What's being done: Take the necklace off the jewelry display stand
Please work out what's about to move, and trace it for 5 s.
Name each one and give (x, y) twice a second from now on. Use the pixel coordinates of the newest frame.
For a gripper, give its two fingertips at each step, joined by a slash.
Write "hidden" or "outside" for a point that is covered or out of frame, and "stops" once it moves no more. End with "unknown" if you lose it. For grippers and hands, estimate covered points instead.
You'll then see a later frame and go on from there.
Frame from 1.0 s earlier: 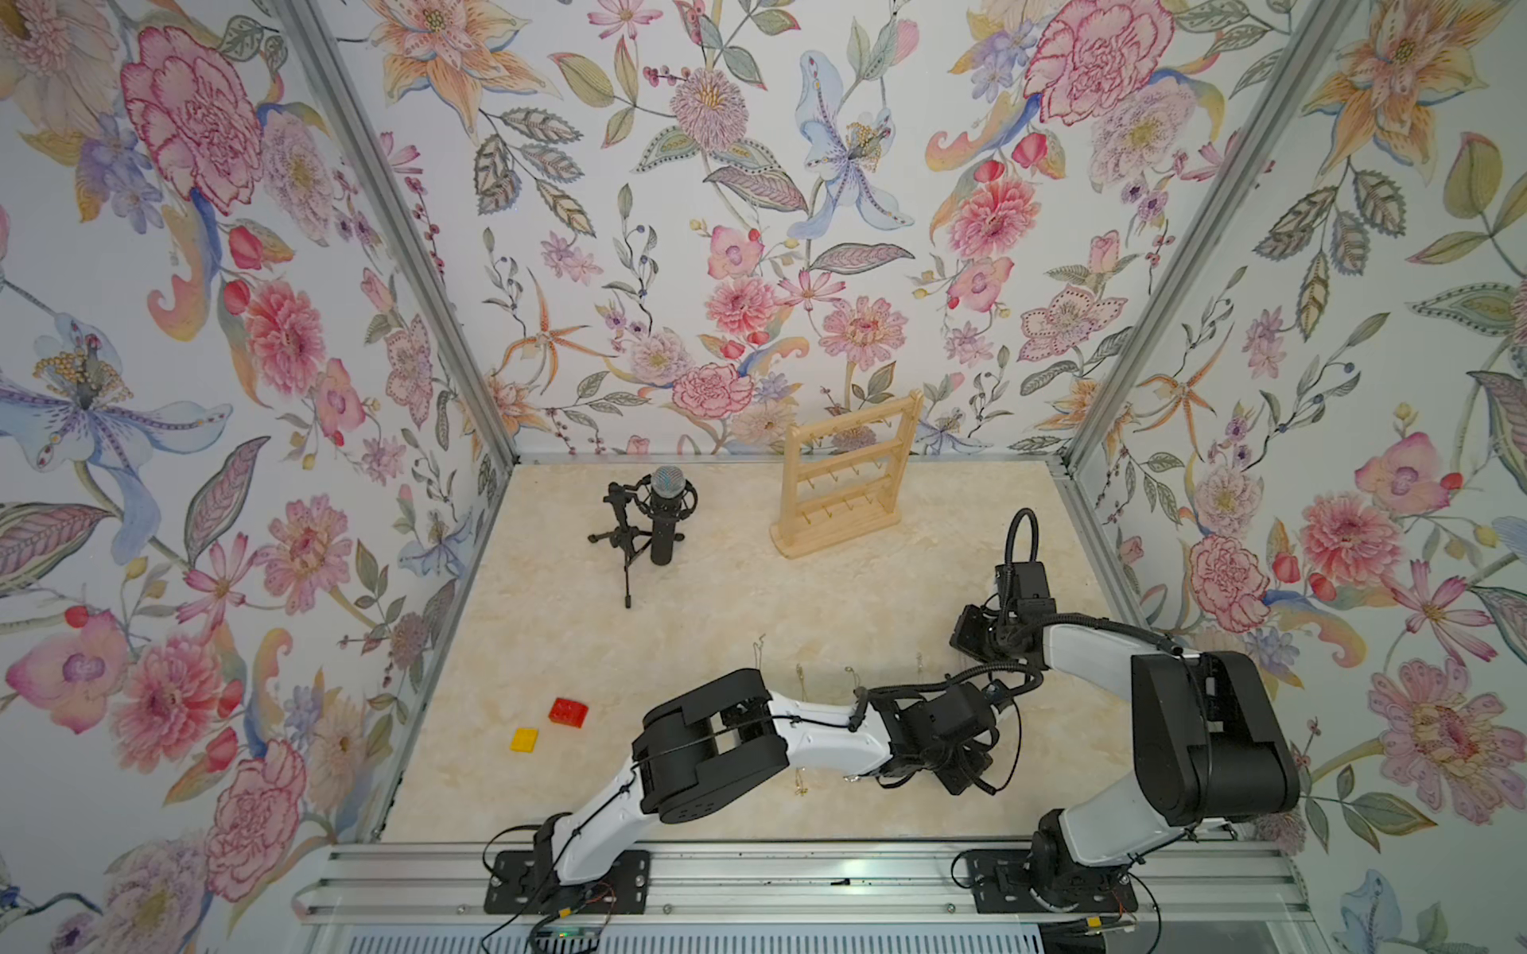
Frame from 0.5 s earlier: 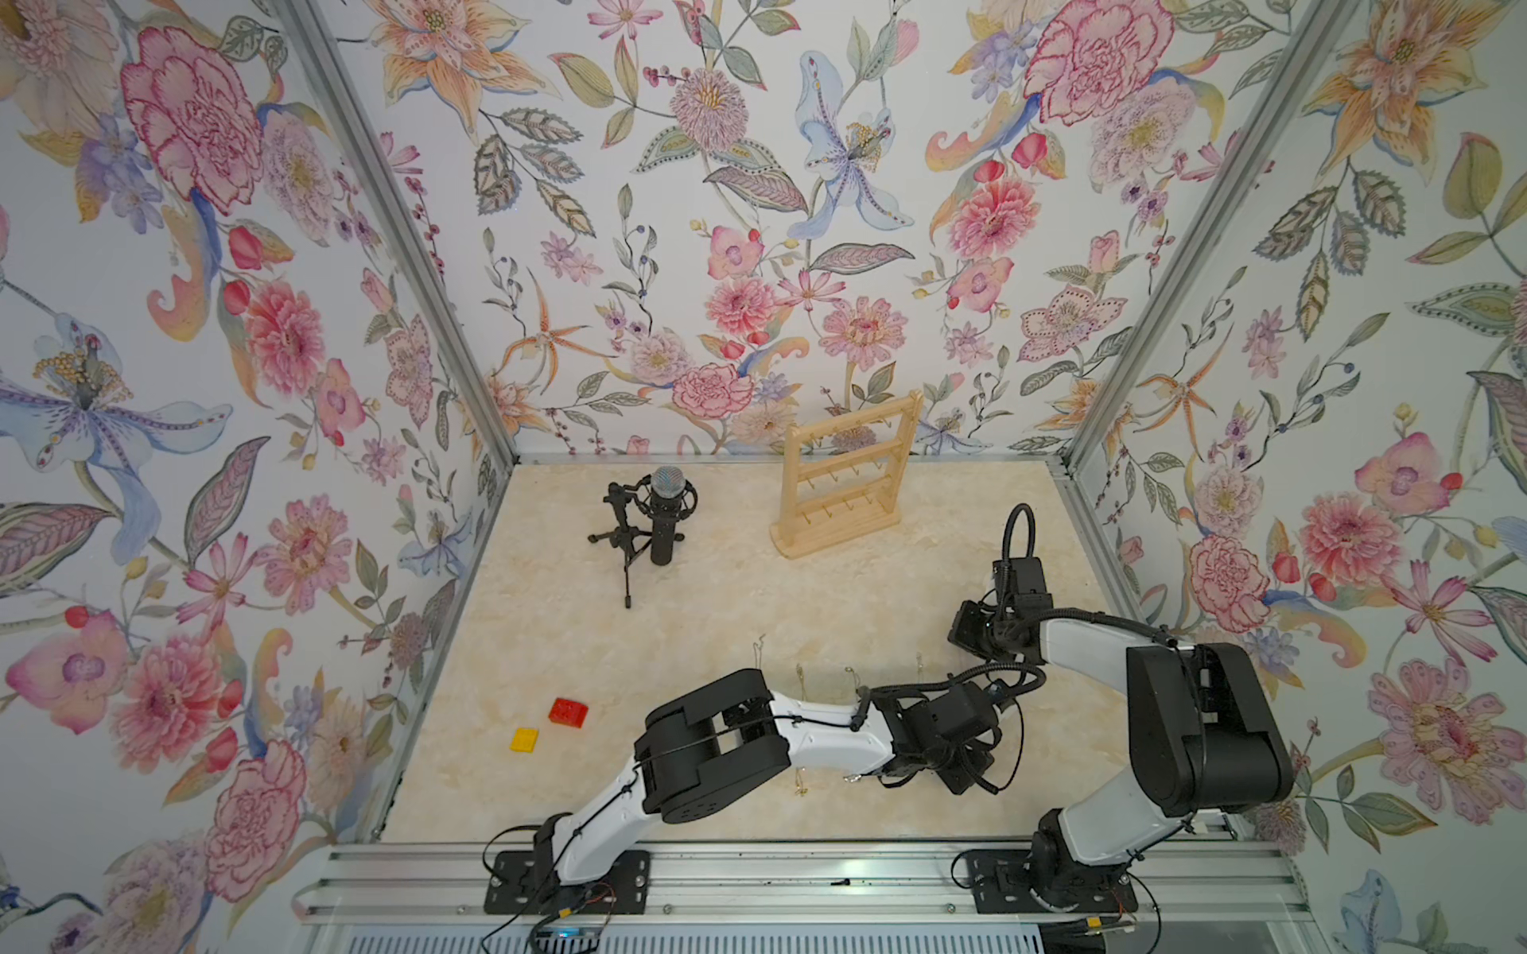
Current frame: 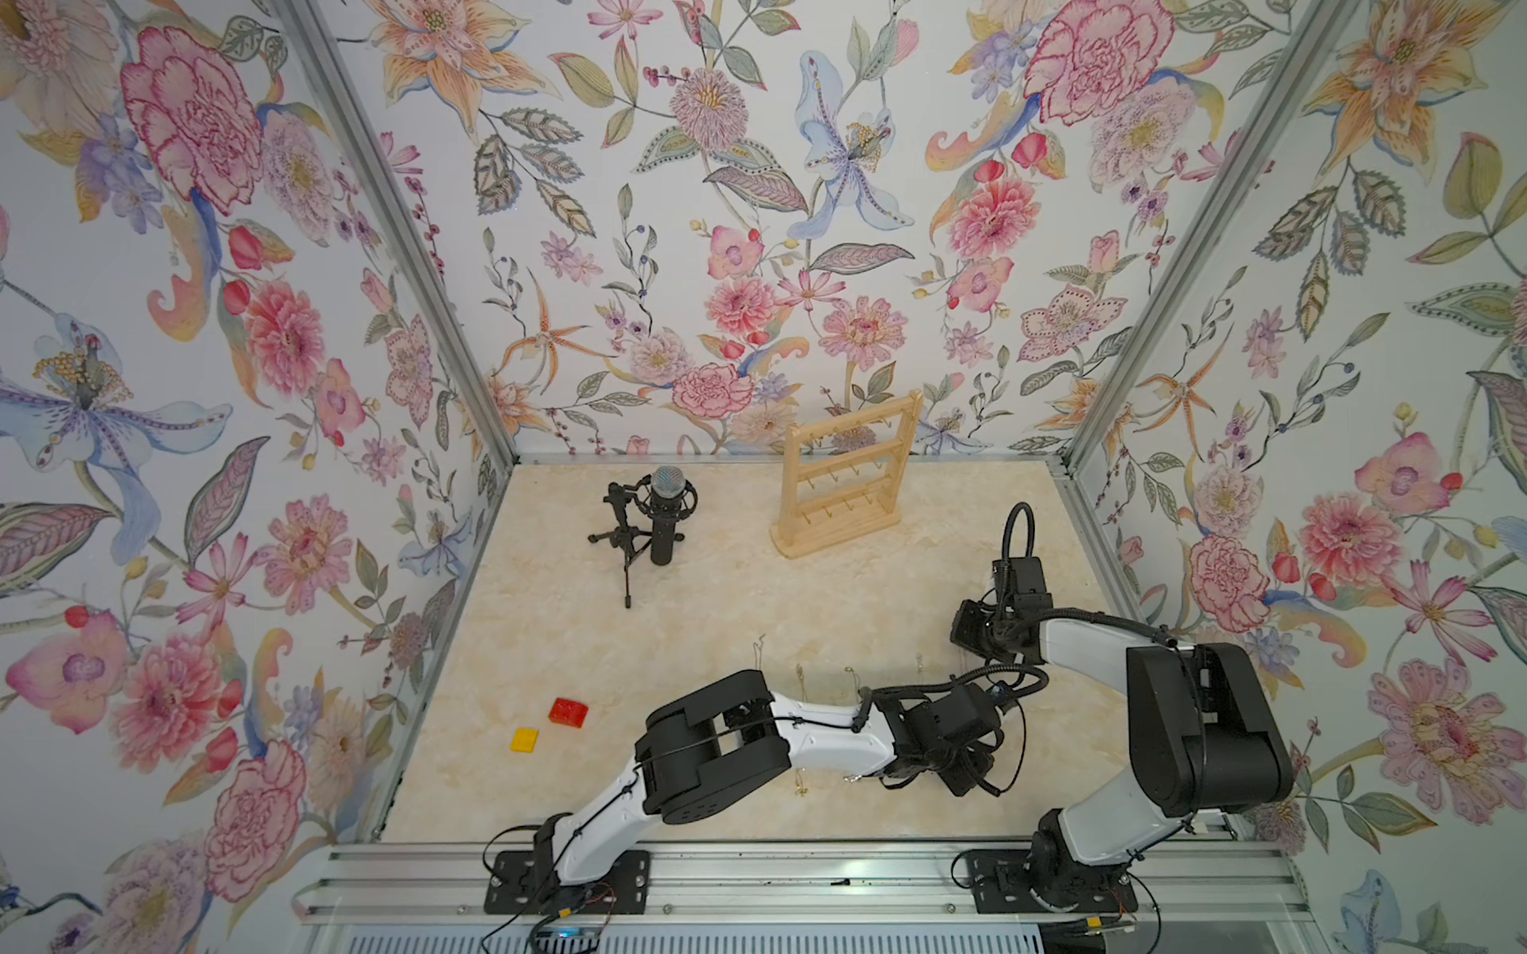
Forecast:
robot's left gripper: (976, 754)/(981, 761) (975, 752)/(985, 764) (969, 744)/(983, 761) (967, 742)/(981, 759) (970, 753)/(982, 769) (964, 751)/(977, 769) (968, 744)/(981, 765) (987, 717)/(1005, 743) (948, 644)/(978, 679) (785, 536)/(855, 573) (661, 516)/(740, 531)
robot's right gripper: (954, 633)/(960, 635) (956, 626)/(963, 629) (956, 621)/(964, 624) (958, 615)/(966, 619) (959, 613)/(967, 617) (960, 610)/(969, 614) (965, 608)/(974, 613) (997, 605)/(1008, 612) (1027, 605)/(1047, 620) (1045, 599)/(1075, 618) (1017, 591)/(1070, 613)

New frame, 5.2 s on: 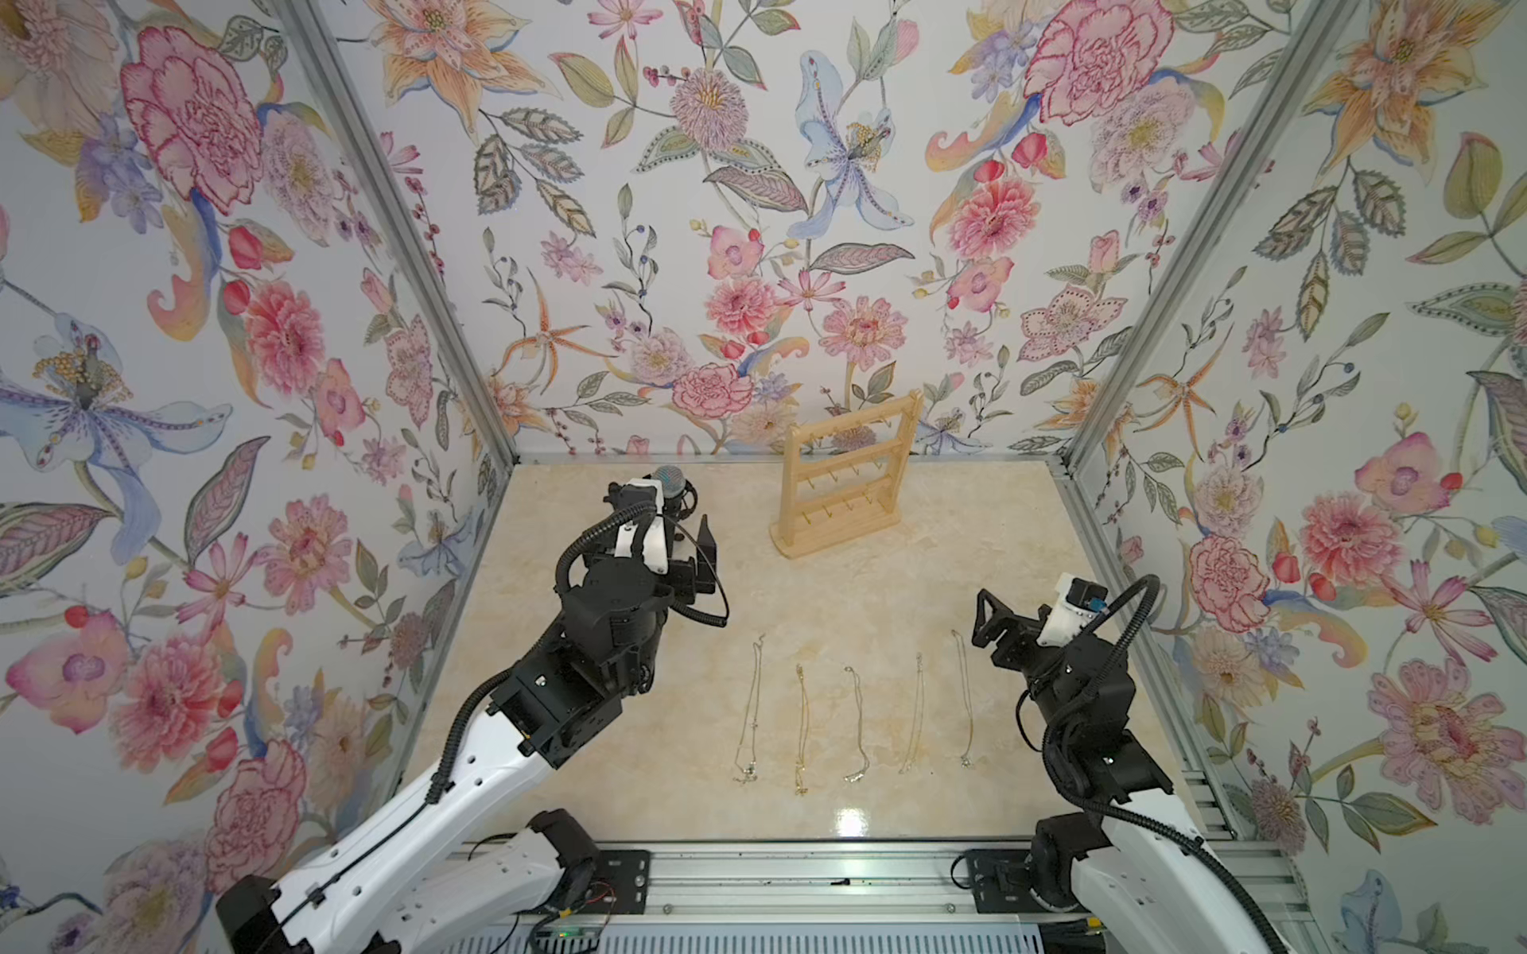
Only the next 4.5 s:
robot's left gripper: (623, 512)/(703, 519) (548, 506)/(629, 500) (516, 497)/(590, 485) (517, 547)/(582, 535) (516, 584)/(577, 570) (527, 578)/(590, 568) (542, 593)/(606, 590) stops
robot's right gripper: (982, 593)/(1039, 607) (955, 569)/(1014, 580) (961, 564)/(1019, 575) (968, 579)/(1030, 582) (957, 587)/(1018, 582) (962, 597)/(1023, 591) (955, 617)/(1015, 610) (962, 608)/(1024, 602) (977, 583)/(1037, 585) (975, 587)/(1034, 588)

